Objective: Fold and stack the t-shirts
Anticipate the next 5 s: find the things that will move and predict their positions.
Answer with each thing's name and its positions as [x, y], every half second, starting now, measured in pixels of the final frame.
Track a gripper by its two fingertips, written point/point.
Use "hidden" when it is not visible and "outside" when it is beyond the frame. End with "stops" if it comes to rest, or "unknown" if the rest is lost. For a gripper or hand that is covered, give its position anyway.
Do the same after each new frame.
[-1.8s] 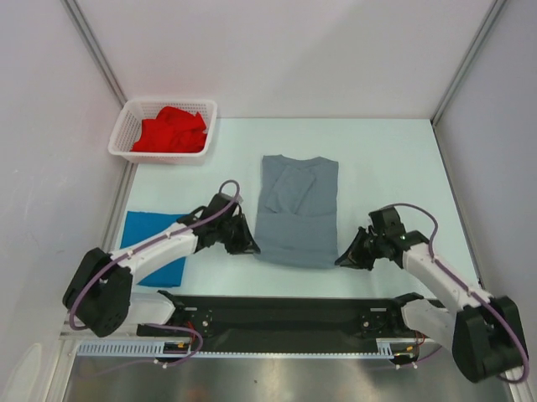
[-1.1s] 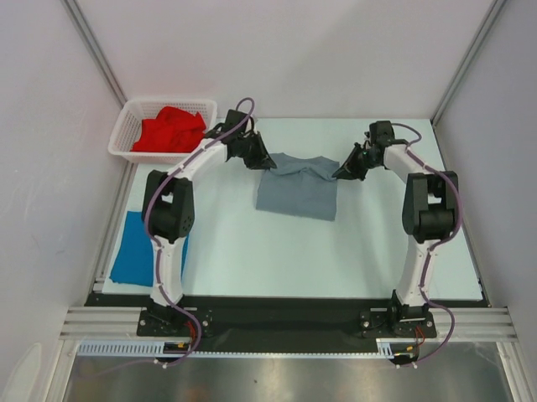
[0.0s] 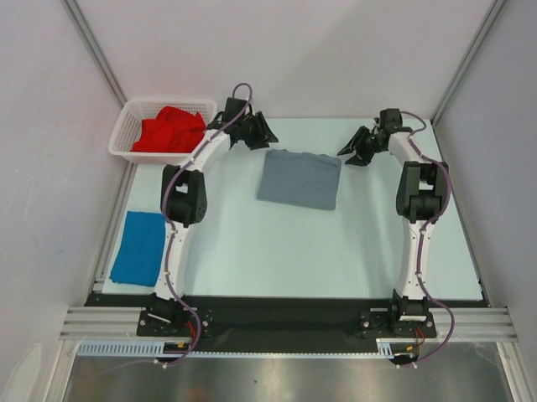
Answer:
robot's left gripper: [269, 145]/[277, 140] [289, 141]/[291, 141] [297, 162]/[298, 161] [285, 152]/[286, 152] [283, 142]/[286, 139] [279, 139]/[281, 138] [281, 181]/[281, 181] [280, 186]/[280, 186] [273, 183]/[277, 181] [220, 160]/[244, 155] [182, 207]/[207, 193]
robot's right gripper: [339, 155]/[346, 162] [322, 163]/[324, 166] [312, 165]/[312, 165] [321, 157]/[321, 157] [339, 147]/[339, 147] [322, 139]/[322, 140] [286, 180]/[286, 180] [304, 200]/[304, 200] [346, 193]/[348, 194] [302, 183]/[327, 176] [272, 208]/[281, 189]

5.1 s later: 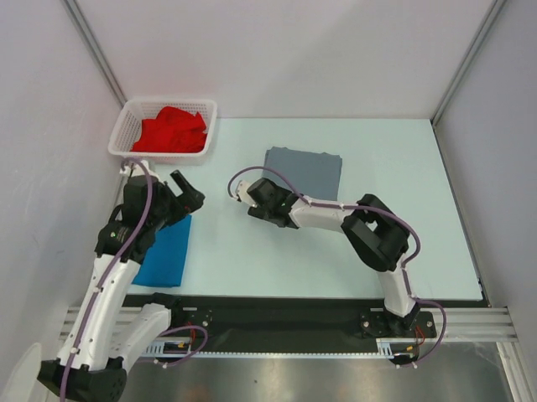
grey t-shirt: [300, 178] [300, 177] [301, 176] [301, 178] [300, 181] [299, 183] [296, 186] [292, 193] [271, 203] [239, 211] [207, 206]
robot's left gripper: [176, 210]/[201, 195] [162, 230]/[186, 210] [171, 233]/[192, 211] [210, 220]/[223, 199] [258, 200]/[268, 178] [267, 193]/[277, 171] [274, 185]/[280, 172] [269, 181]/[269, 181] [240, 181]/[240, 181] [208, 190]/[208, 190] [174, 183]/[174, 183]
robot's right gripper: [274, 210]/[281, 194] [269, 202]/[272, 194] [269, 194]/[270, 194] [274, 192]/[274, 191] [285, 192]/[285, 191] [285, 188]/[285, 187] [287, 190]/[288, 189] [295, 198]/[306, 188] [312, 218]/[329, 209] [314, 238]/[330, 229] [309, 241]/[324, 230]

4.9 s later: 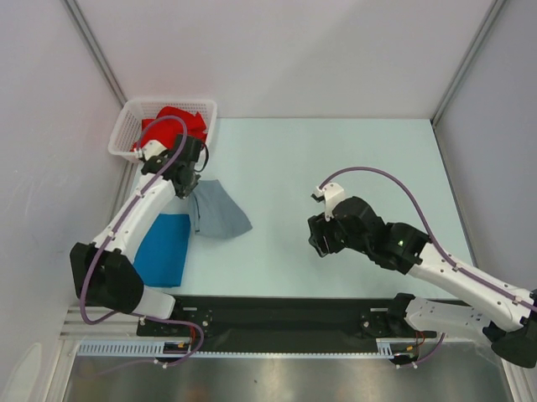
grey t-shirt: [216, 210] [180, 194] [166, 190] [163, 190] [162, 196] [161, 201] [160, 205] [161, 209] [160, 223] [159, 237] [157, 247]
robot's left gripper: [184, 187]/[184, 187] [158, 169]/[158, 169] [145, 163]/[145, 163] [140, 162]/[140, 162] [137, 171]/[137, 171] [130, 179]/[130, 179] [127, 189]/[127, 189] [127, 182]/[127, 182] [116, 217]/[116, 217] [120, 253]/[120, 253] [116, 285]/[123, 257]
robot's right gripper: [310, 240]/[325, 230] [308, 242]/[323, 231] [308, 244]/[322, 234] [307, 244]/[322, 234] [308, 244]/[323, 234] [308, 244]/[323, 234] [309, 246]/[323, 236] [309, 246]/[324, 236] [309, 249]/[323, 239] [307, 253]/[320, 242] [307, 255]/[320, 244]

